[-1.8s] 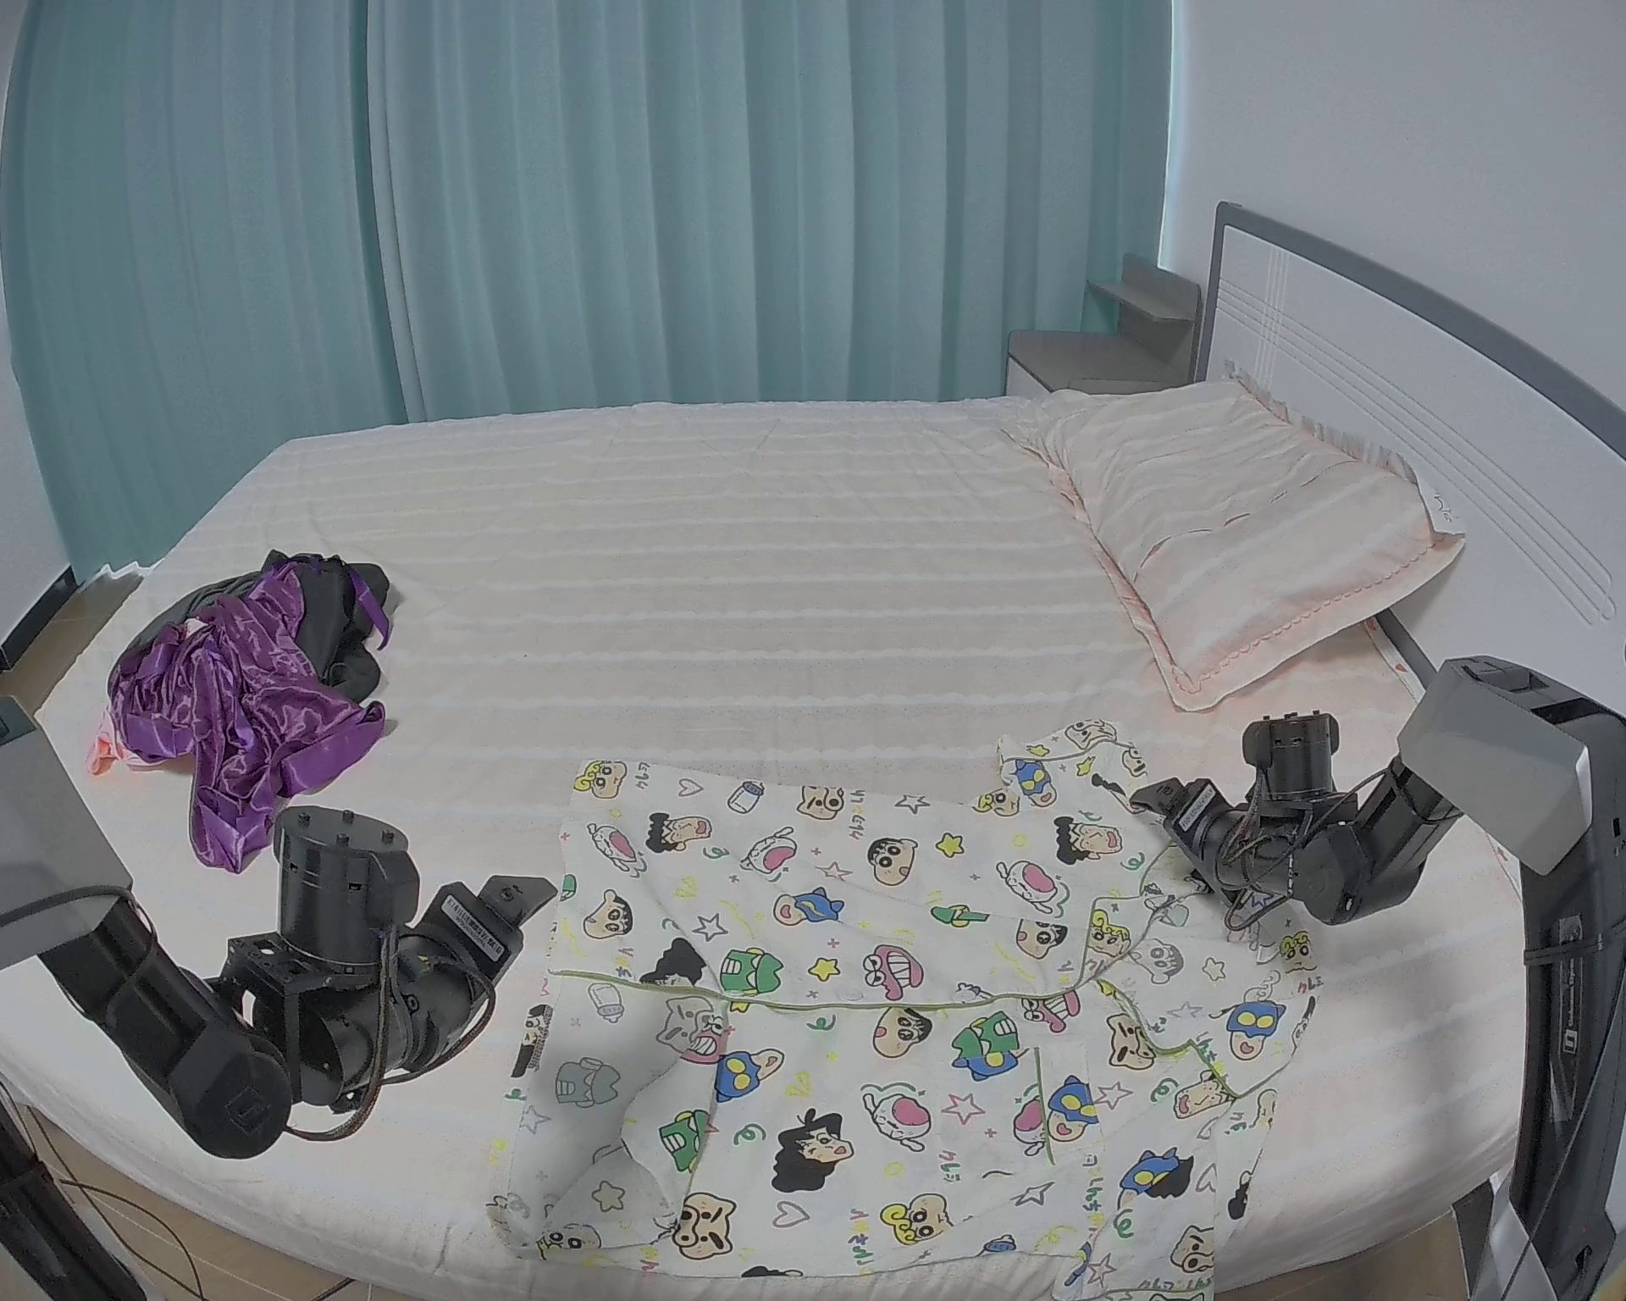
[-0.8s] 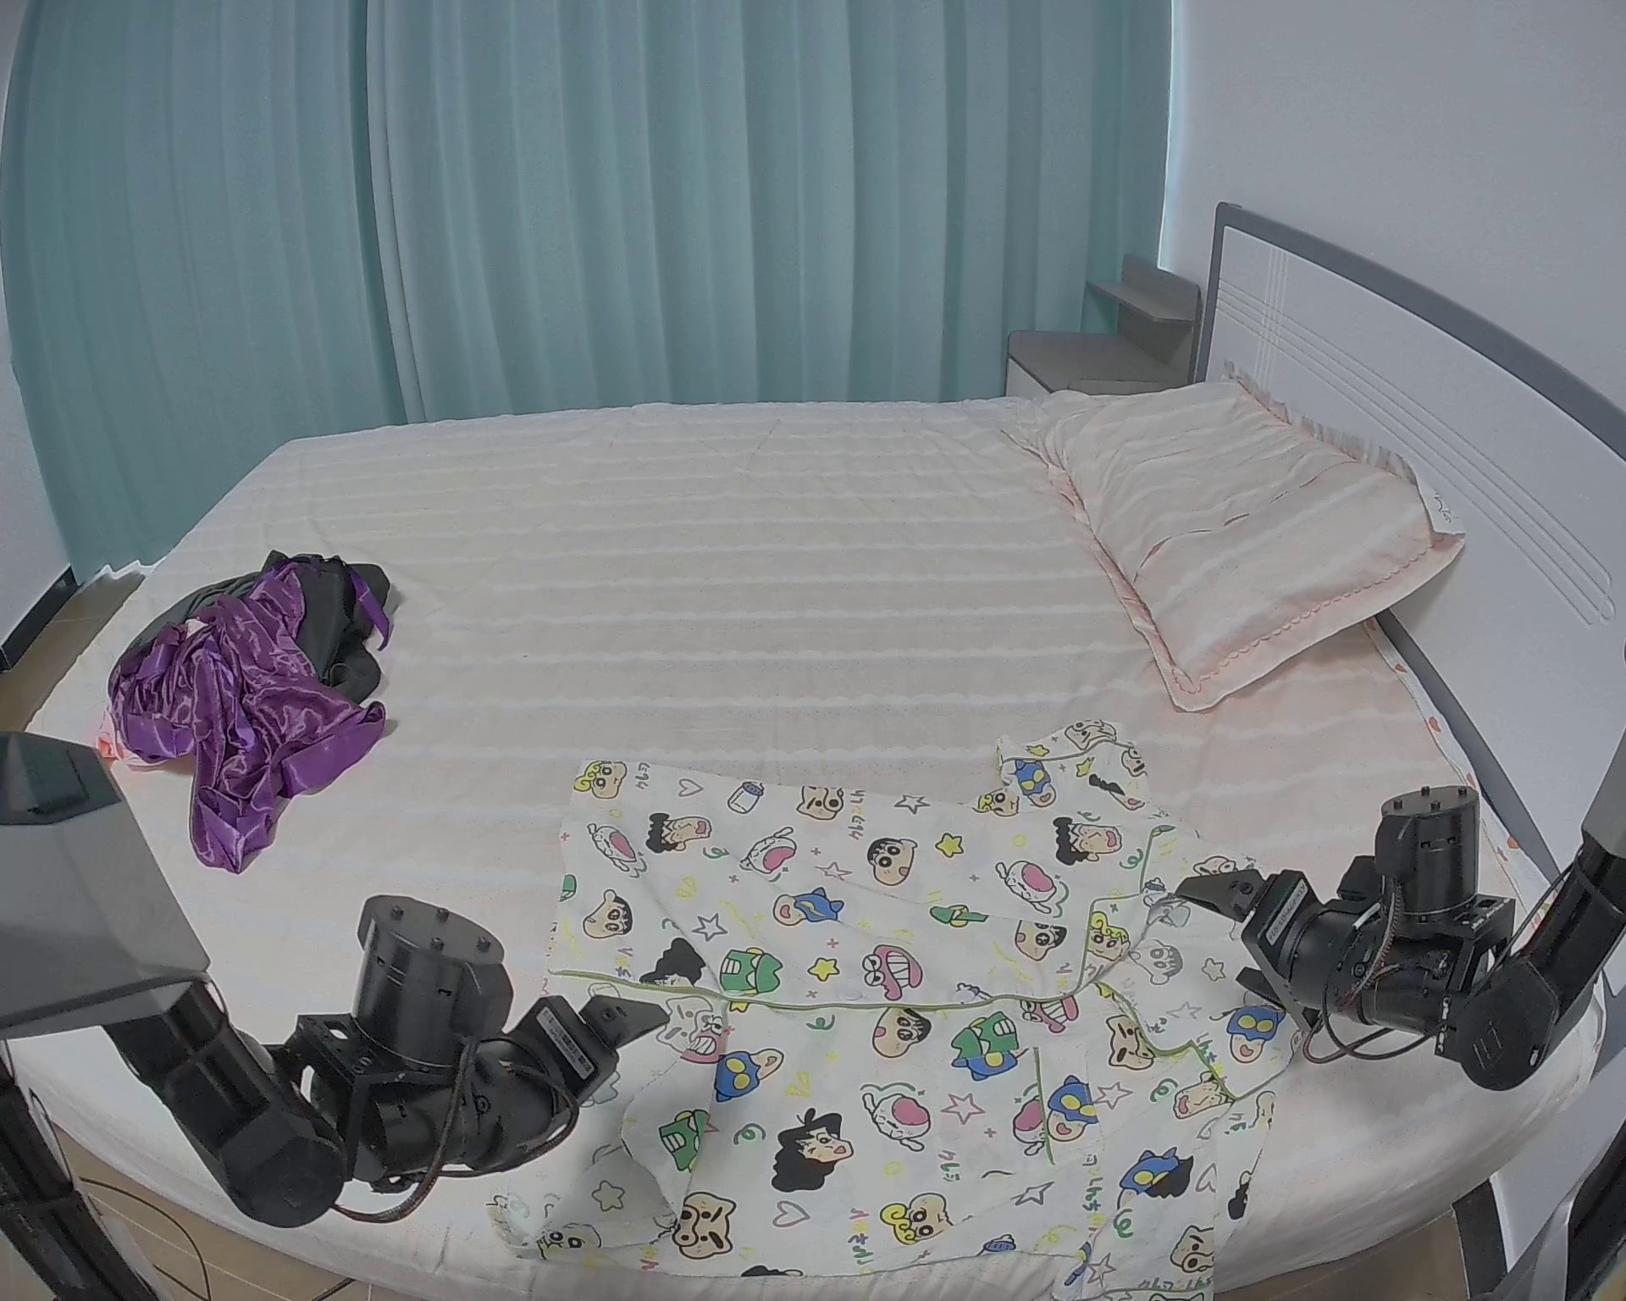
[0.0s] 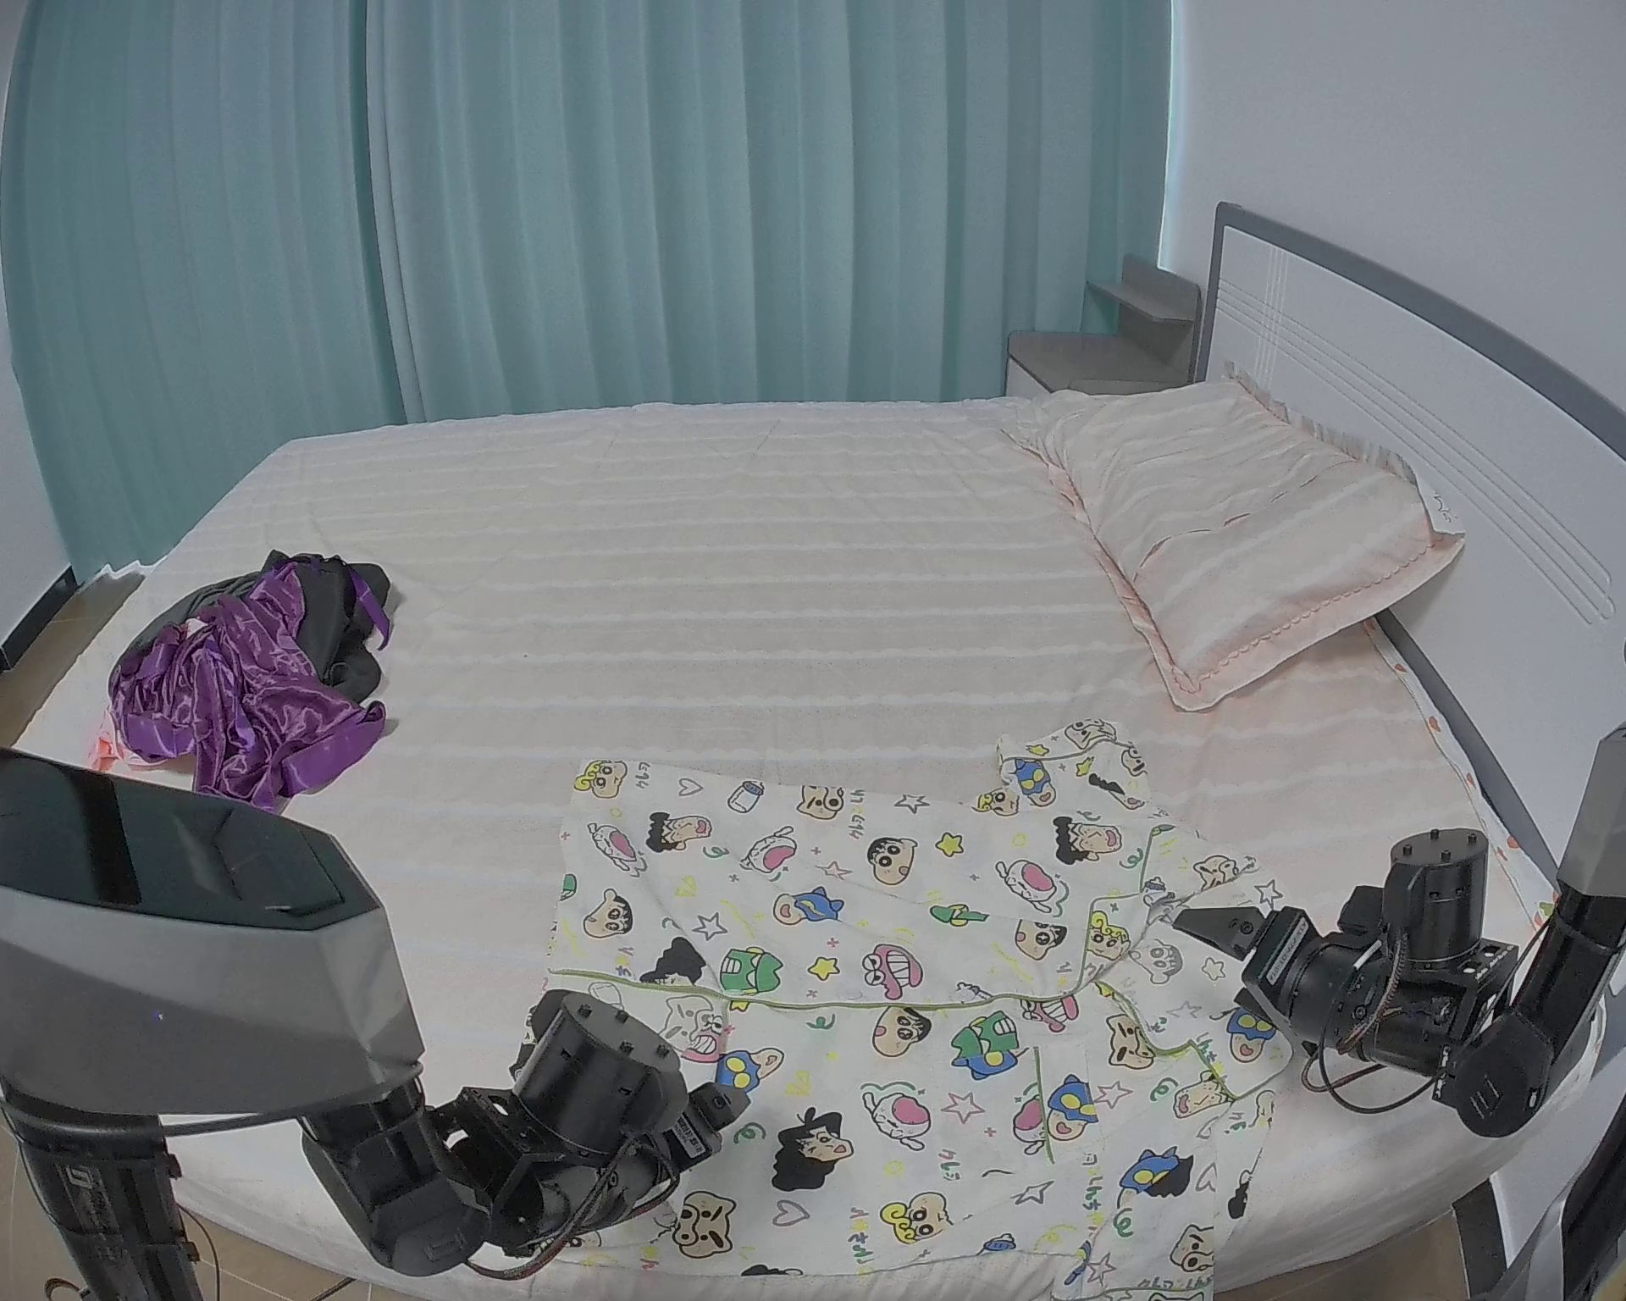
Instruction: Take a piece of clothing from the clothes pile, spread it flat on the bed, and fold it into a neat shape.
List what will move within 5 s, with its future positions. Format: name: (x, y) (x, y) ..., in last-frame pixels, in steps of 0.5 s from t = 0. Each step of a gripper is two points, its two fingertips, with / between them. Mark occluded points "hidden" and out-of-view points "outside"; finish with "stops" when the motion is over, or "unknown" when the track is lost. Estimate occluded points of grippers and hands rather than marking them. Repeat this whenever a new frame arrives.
robot's left gripper: (627, 1159)/(737, 1097) (635, 1140)/(681, 1114) (592, 1068)/(597, 1065) (553, 1018)/(558, 1016) (535, 1017)/(566, 999) (448, 1010)/(523, 937) (428, 1009)/(478, 909) (435, 999)/(476, 890) (450, 1013)/(491, 903) stops
robot's right gripper: (1182, 921)/(1240, 994) (1182, 922)/(1241, 995) (1182, 922)/(1240, 996) (1183, 928)/(1242, 1000) (1185, 928)/(1243, 1001) (1188, 927)/(1246, 999) (1178, 834)/(1237, 916) (1129, 732)/(1196, 802) (1110, 730)/(1180, 785) (1102, 741)/(1170, 792) (1096, 758)/(1164, 808)

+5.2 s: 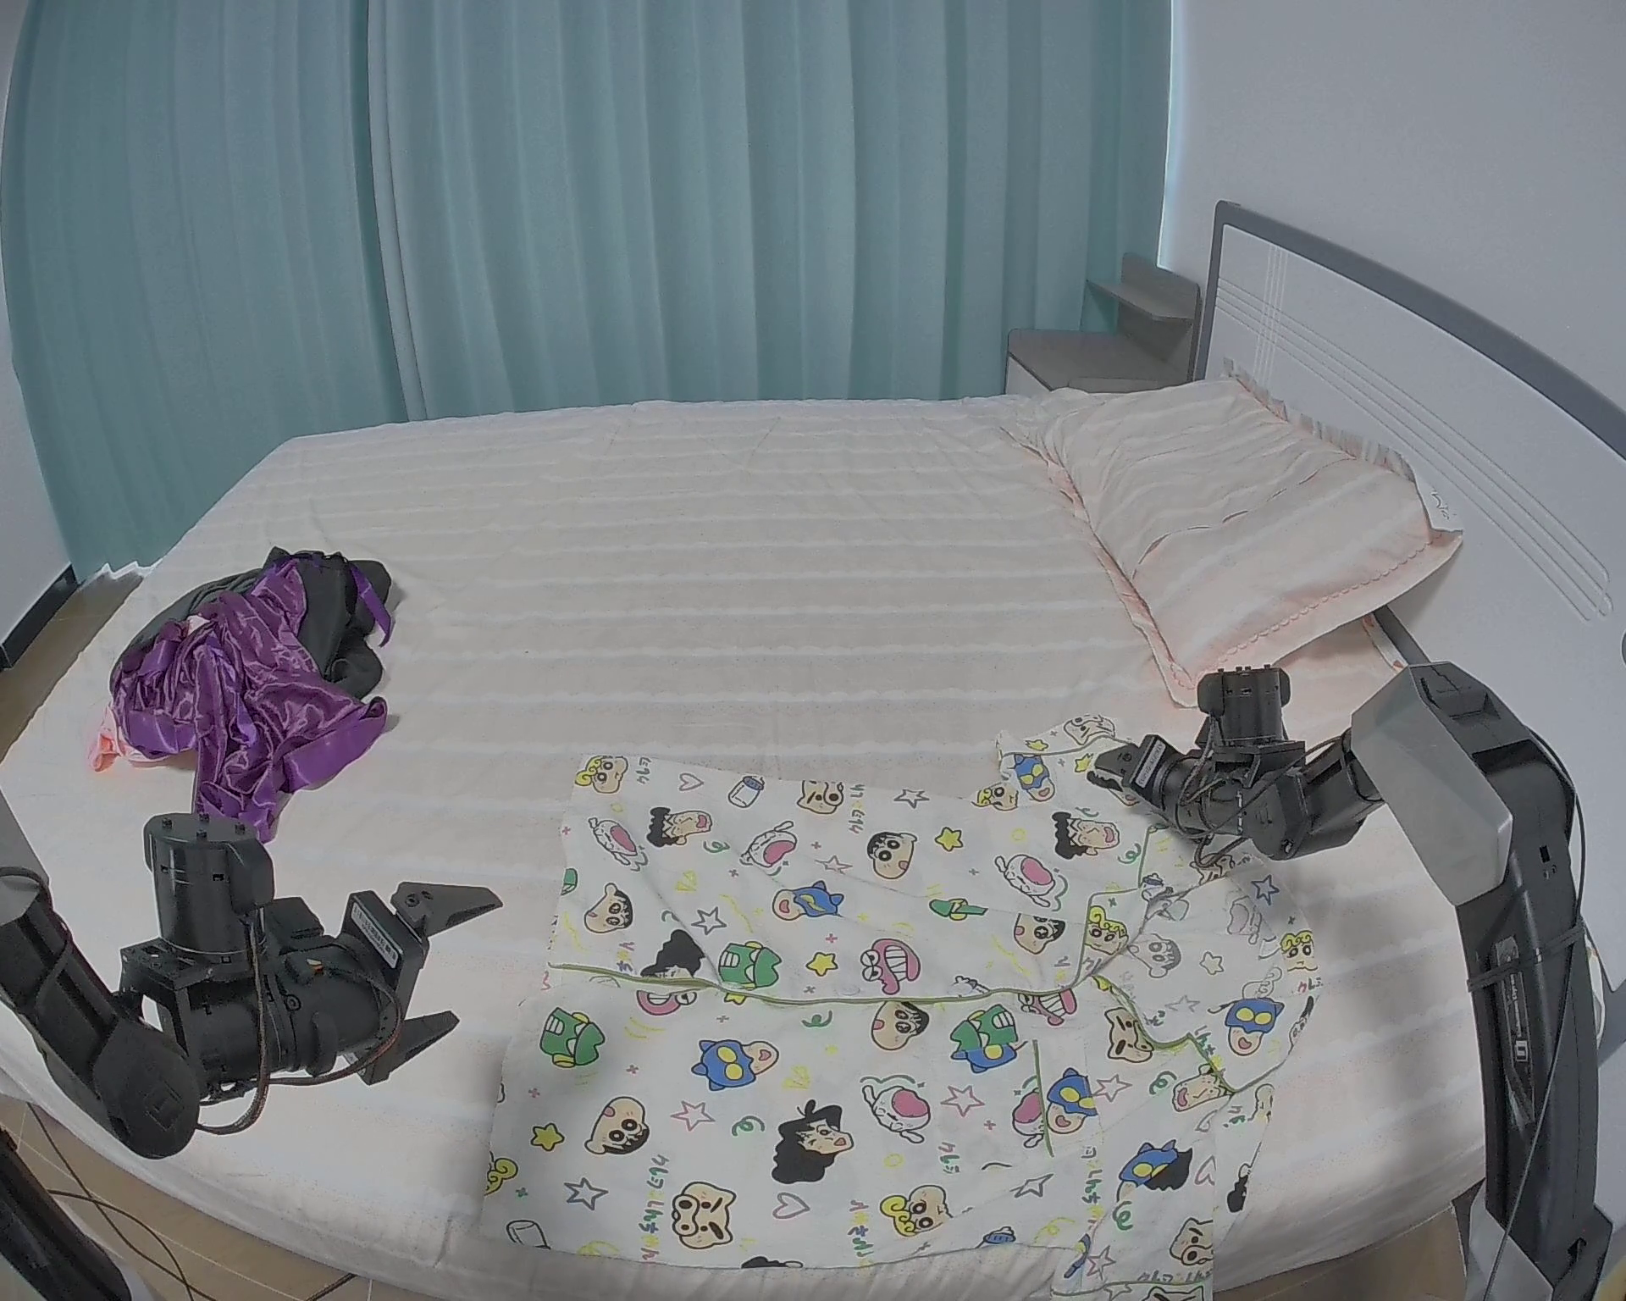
white cartoon-print pajama shirt: (905, 1019) (907, 1014) (907, 1014) (907, 1014) (907, 1014) (912, 1010) (917, 1006) (917, 1008) (917, 1009) (913, 984) (902, 925)
robot's left gripper: (454, 1014)/(495, 902) (454, 1014)/(496, 903) (454, 1014)/(495, 902) (454, 1014)/(496, 903) (454, 1019)/(496, 907) (454, 1019)/(495, 907) (454, 1019)/(495, 907) (454, 1017)/(495, 906) (452, 1017)/(494, 906) (448, 1030)/(489, 919) (444, 1061)/(488, 954)
robot's right gripper: (1102, 764)/(1156, 806) (1151, 756)/(1154, 758) (1180, 713)/(1182, 715) (1131, 710)/(1190, 766) (1124, 759)/(1142, 775) (1164, 705)/(1167, 708) (1174, 682)/(1177, 685) (1169, 694)/(1187, 709) (1185, 698)/(1247, 753) (1239, 744)/(1304, 804) (1265, 829)/(1330, 897)

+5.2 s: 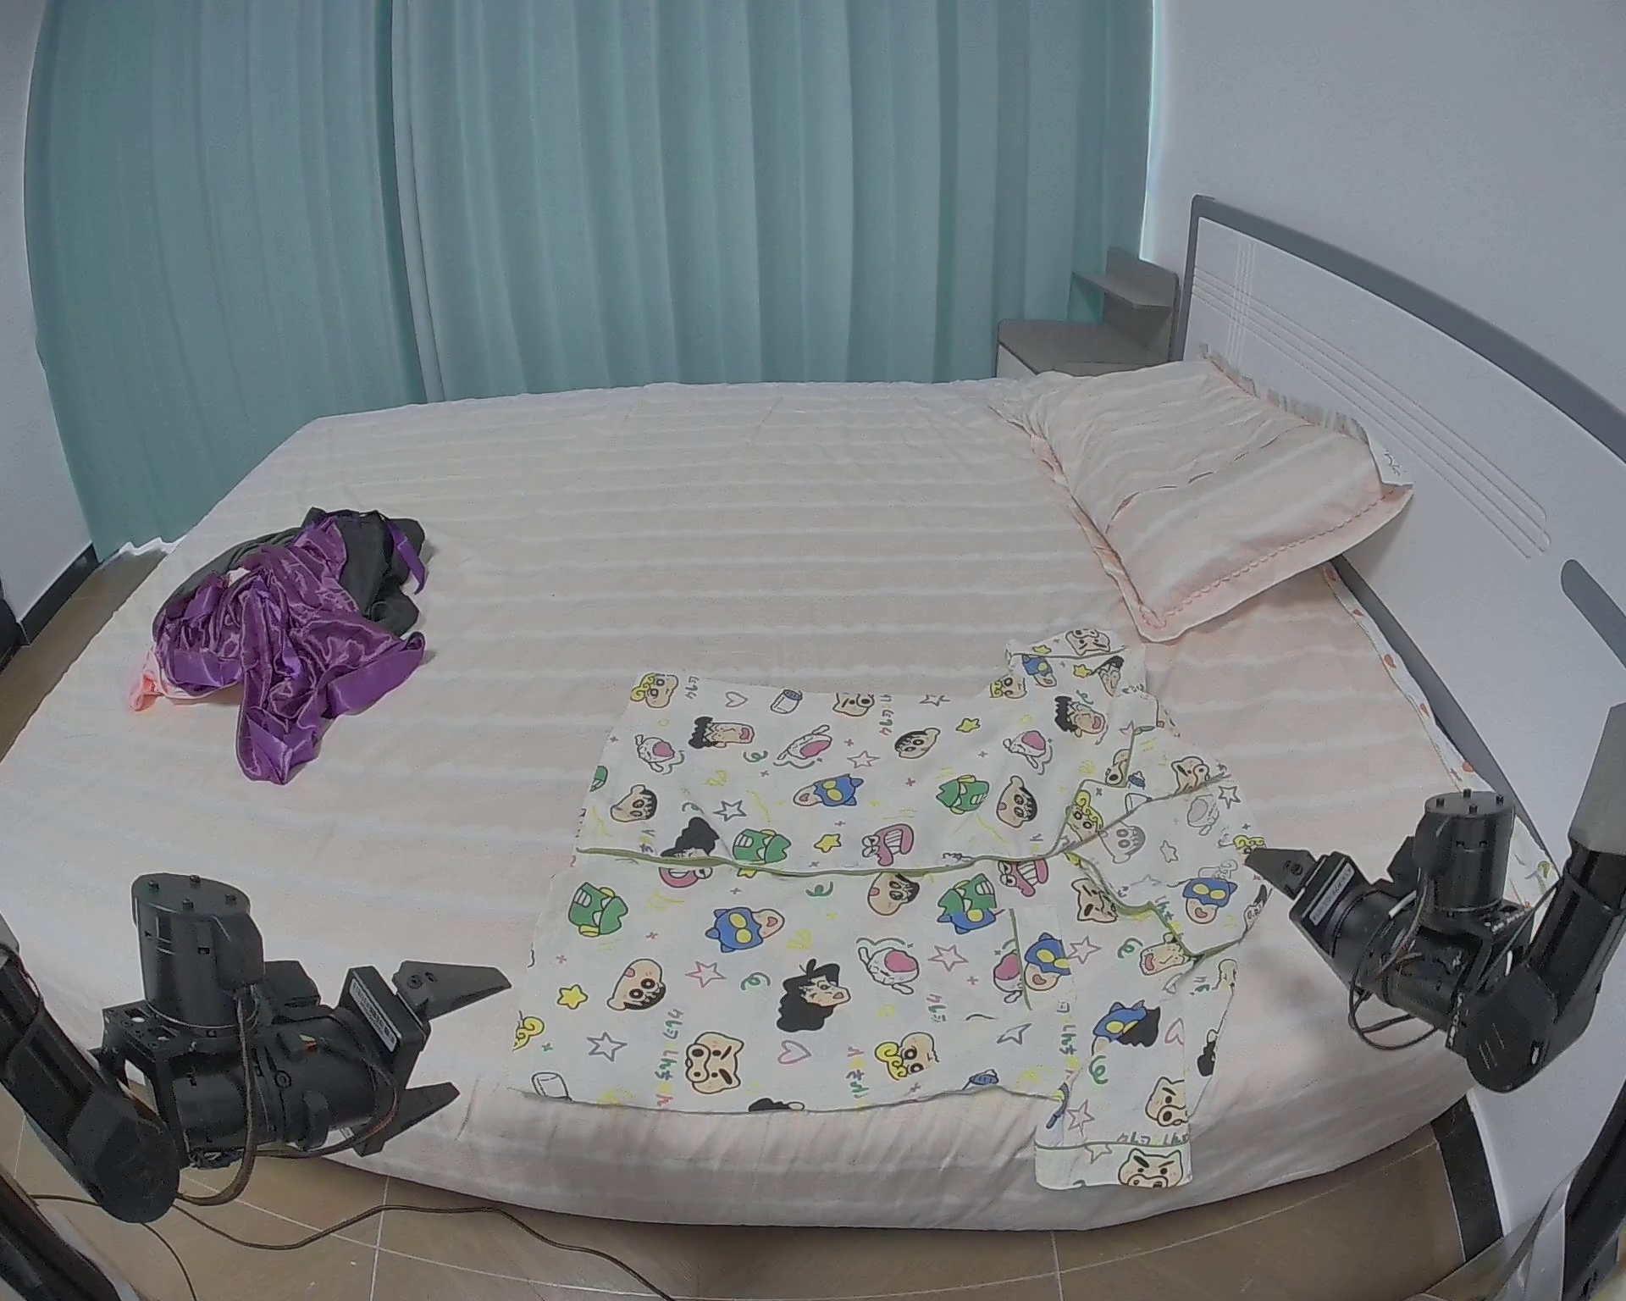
white cartoon-print pajama shirt: (897, 897) (894, 887) (894, 887) (894, 887) (895, 886) (898, 880) (906, 872) (913, 863) (916, 855) stops
robot's left gripper: (453, 1084)/(501, 981) (453, 1107)/(524, 1020) (505, 1079)/(590, 1007) (524, 1066)/(616, 1003) (568, 1036)/(578, 1029) (531, 979)/(535, 975) (497, 932)/(501, 927) (494, 914)/(497, 909) (494, 914)/(497, 910) (498, 922)/(501, 917) (500, 926)/(503, 922)
robot's right gripper: (1254, 859)/(1314, 930) (1221, 920)/(1279, 989) (1221, 932)/(1278, 1000) (1223, 928)/(1280, 996) (1223, 930)/(1279, 999) (1208, 937)/(1271, 999) (1160, 959)/(1234, 1002) (1138, 983)/(1194, 1011) (1176, 933)/(1180, 935) (1164, 886)/(1214, 919) (1228, 908)/(1290, 949)

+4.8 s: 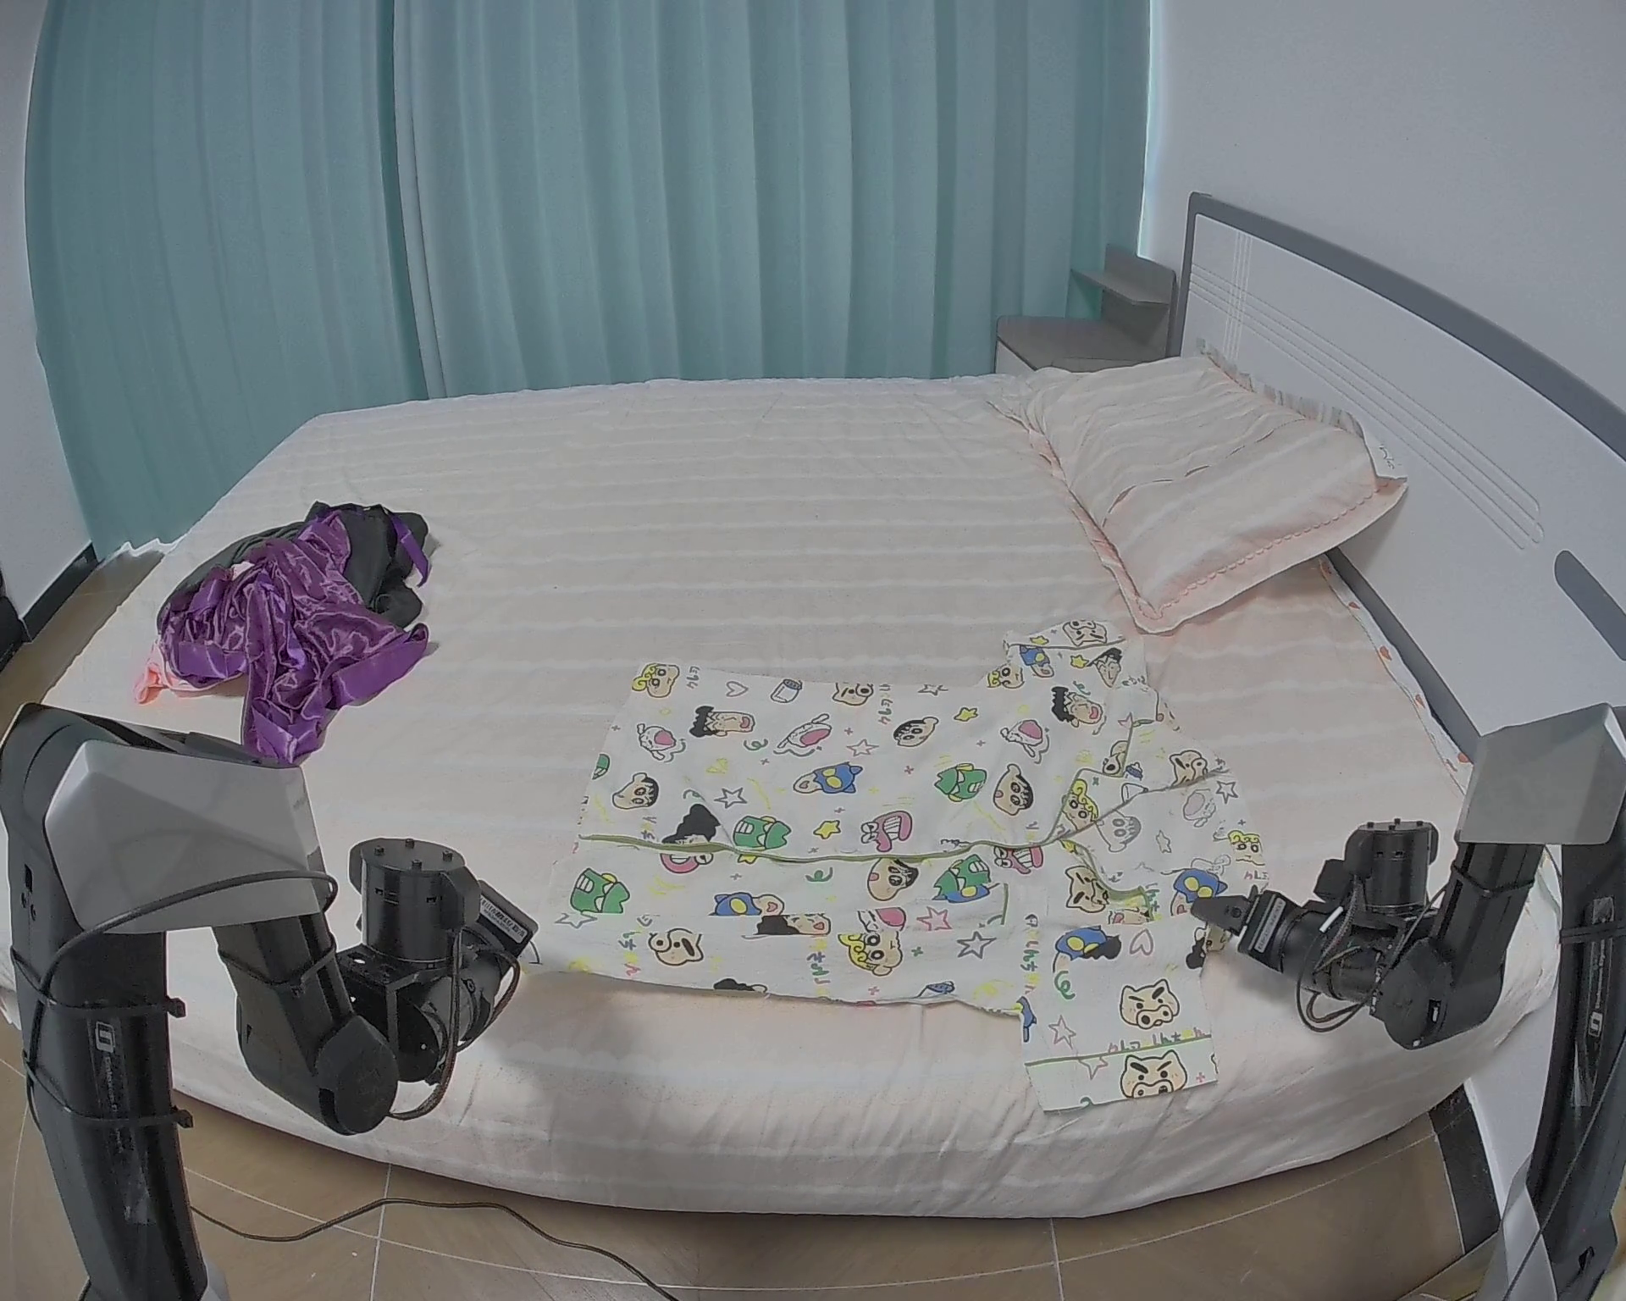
white cartoon-print pajama shirt: (915, 846) (915, 846) (915, 849) (915, 849) (915, 849) (915, 851) (915, 854) (911, 866) (907, 879) (904, 903) (902, 926)
robot's left gripper: (500, 925)/(502, 921) (500, 928)/(503, 923) (504, 931)/(507, 927) (505, 931)/(508, 926) (506, 934)/(509, 929) (516, 942)/(519, 938) (518, 957)/(522, 953) (522, 970)/(526, 966) (500, 1017)/(506, 1014) (509, 1082)/(515, 1080) (481, 1126)/(487, 1125)
robot's right gripper: (1202, 907)/(1267, 947) (1228, 924)/(1286, 960) (1161, 1031)/(1224, 1043) (1133, 1055)/(1195, 1059) (1136, 1062)/(1195, 1064) (1173, 1066)/(1176, 1066) (1186, 1071)/(1188, 1071) (1231, 1065)/(1234, 1065) (1255, 1116)/(1258, 1116) (1272, 1145)/(1275, 1144) (1287, 1180)/(1290, 1179)

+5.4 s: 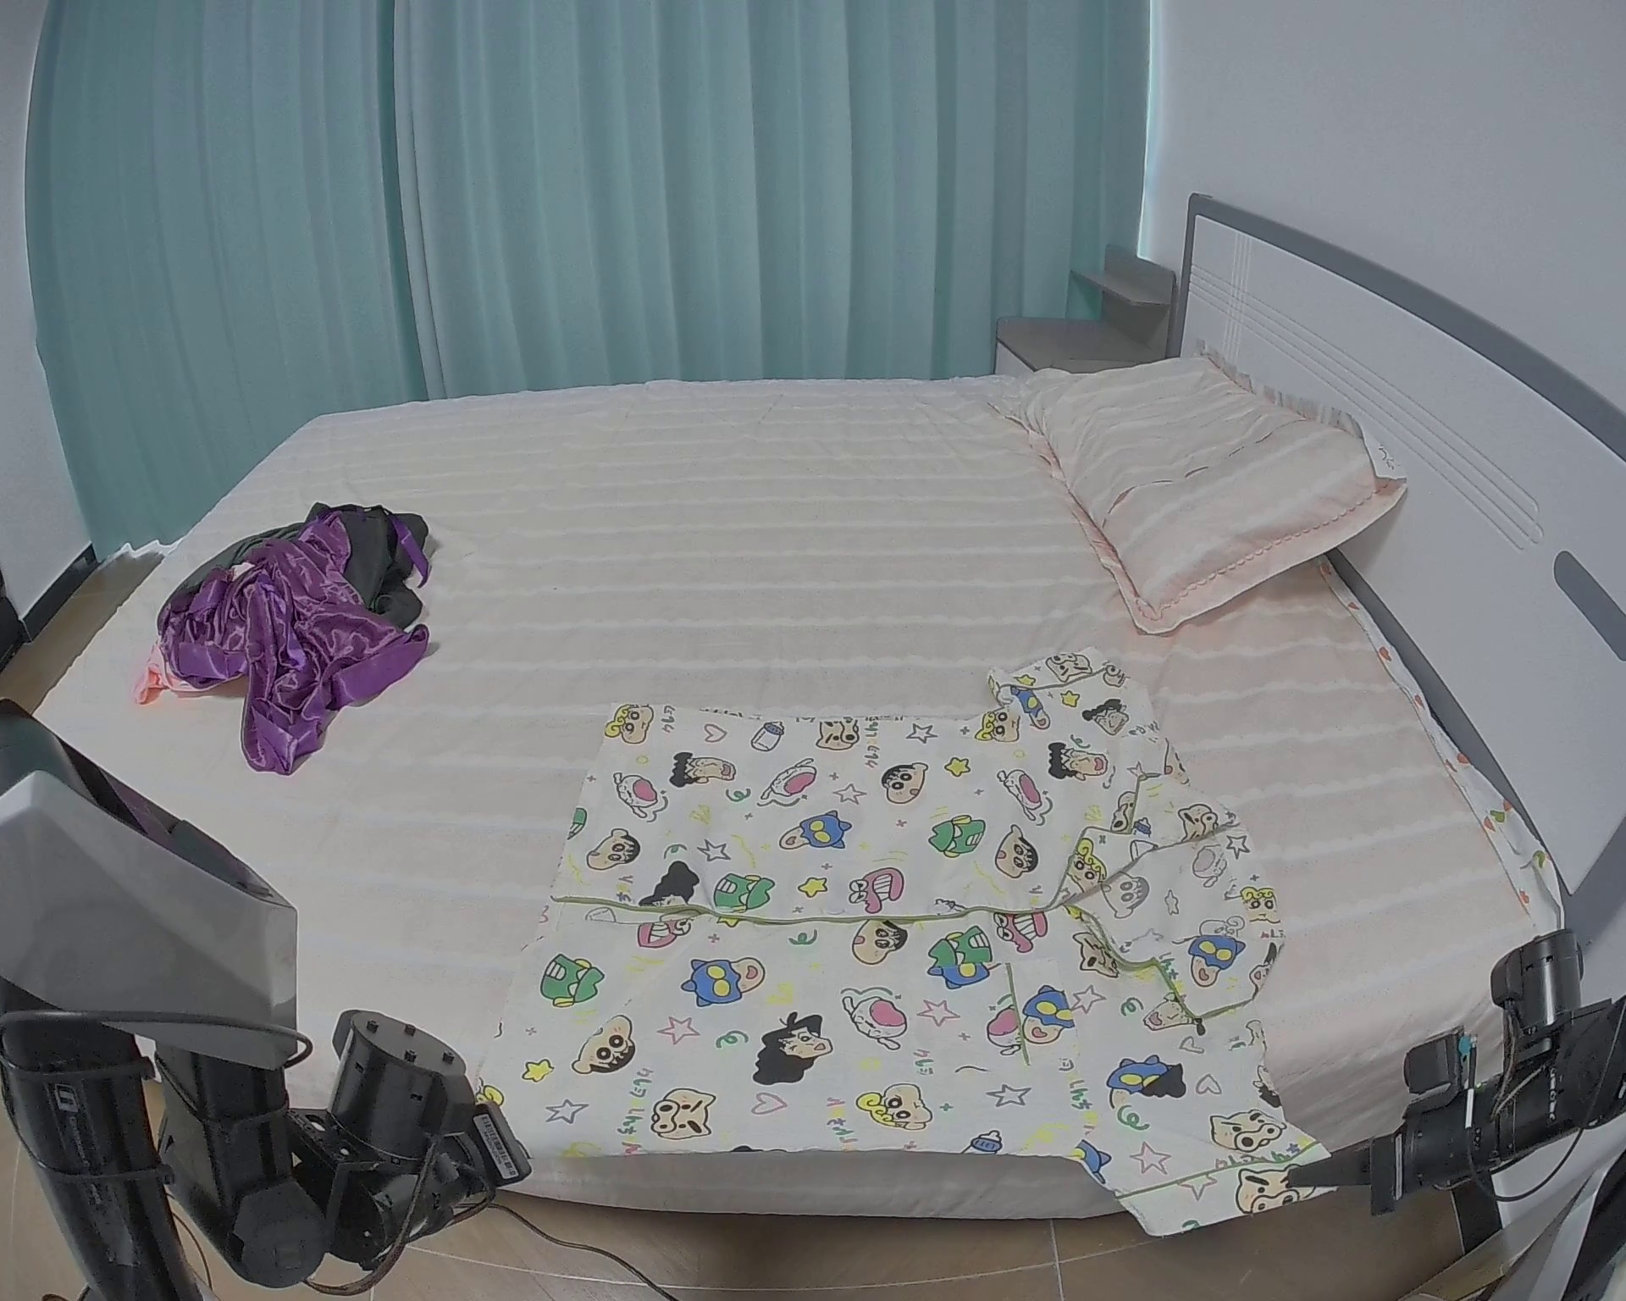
white cartoon-print pajama shirt: (899, 945) (907, 927) (915, 910) (904, 886) (903, 875) (904, 866) stops
robot's left gripper: (480, 1131)/(485, 1129) (475, 1090)/(481, 1088) (506, 1025)/(512, 1021) (524, 976)/(528, 971) (512, 934)/(517, 929) (533, 897)/(536, 893) (540, 887)/(544, 883) (543, 885)/(558, 870) (487, 902)/(556, 816) (454, 937)/(515, 823) (481, 953)/(535, 821)
robot's right gripper: (1292, 1179)/(1294, 1177) (1298, 1087)/(1301, 1086) (1297, 1003)/(1299, 1003) (1285, 955)/(1287, 956) (1278, 903)/(1281, 905) (1264, 870)/(1266, 872) (1247, 850)/(1249, 851) (1228, 846)/(1249, 861) (1253, 784)/(1305, 857) (1232, 791)/(1277, 889) (1187, 820)/(1242, 901)

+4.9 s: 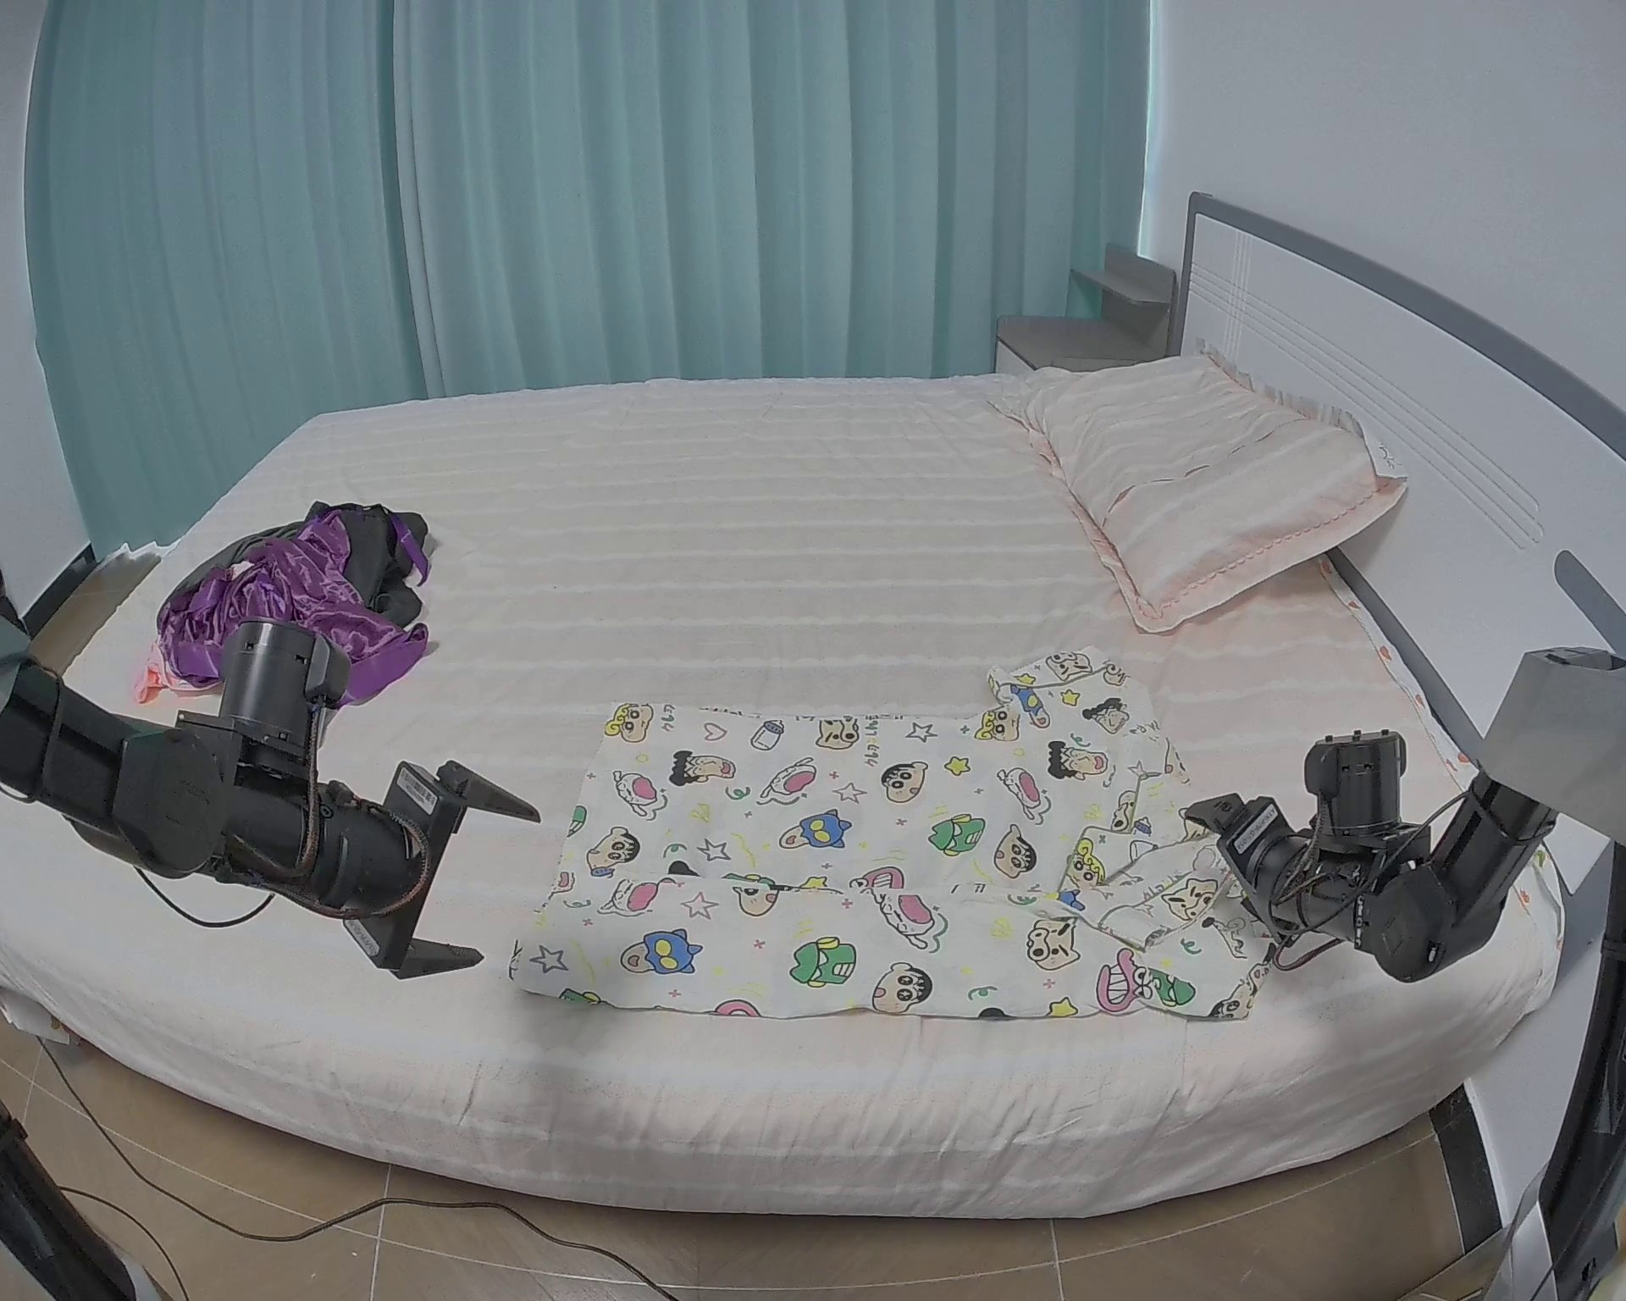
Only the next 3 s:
robot's right gripper: (1194, 815)/(1246, 899) (1182, 828)/(1235, 906) (1196, 862)/(1212, 883) (1210, 872)/(1213, 875) (1229, 874)/(1232, 877) (1226, 868)/(1229, 872) (1230, 898)/(1233, 902)

